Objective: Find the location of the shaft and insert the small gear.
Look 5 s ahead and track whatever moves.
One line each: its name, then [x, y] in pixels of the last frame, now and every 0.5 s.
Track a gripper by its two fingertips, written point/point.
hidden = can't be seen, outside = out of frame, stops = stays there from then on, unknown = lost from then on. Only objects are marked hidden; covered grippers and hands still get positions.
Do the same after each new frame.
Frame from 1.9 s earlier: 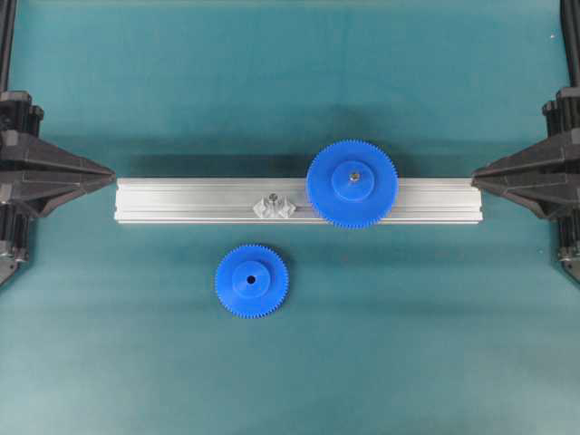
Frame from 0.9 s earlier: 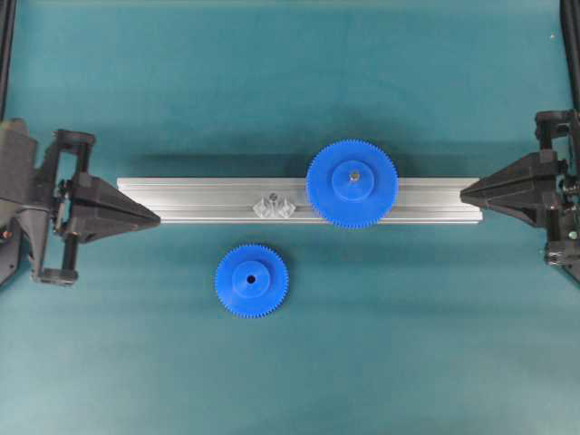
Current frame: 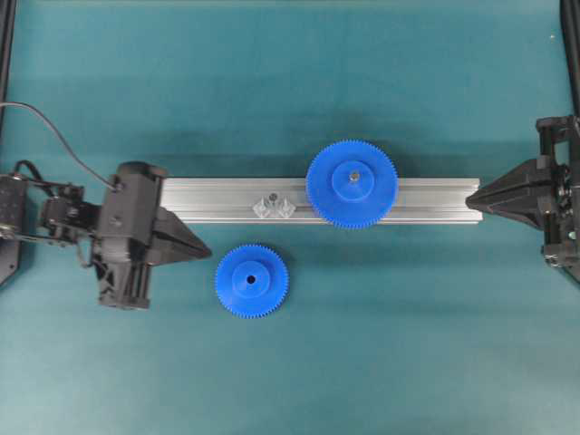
left gripper: [211, 251]/[211, 256] [234, 259]/[234, 264] [249, 266]/[249, 271] [253, 270]/[253, 275] [252, 269]/[252, 281] [252, 263]/[250, 291] [252, 257]/[249, 299] stops

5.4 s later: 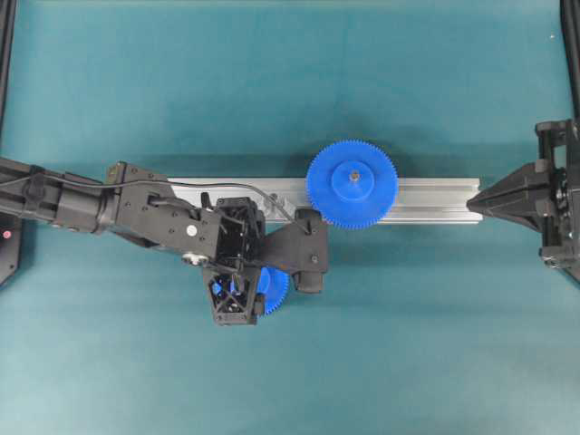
small blue gear: [252, 281] [252, 281] [252, 281] [240, 274] [245, 261] [255, 245] [270, 223] [271, 206] [275, 202] [280, 202] [281, 203]
left gripper: [253, 259]/[251, 299] [253, 264]/[251, 297] [253, 264]/[251, 297] [241, 257]/[239, 290] [246, 244]/[244, 278] [256, 227]/[254, 262] [270, 205]/[269, 240] [271, 189]/[271, 223] [275, 185]/[275, 219] [280, 184]/[279, 219] [281, 186]/[280, 220]

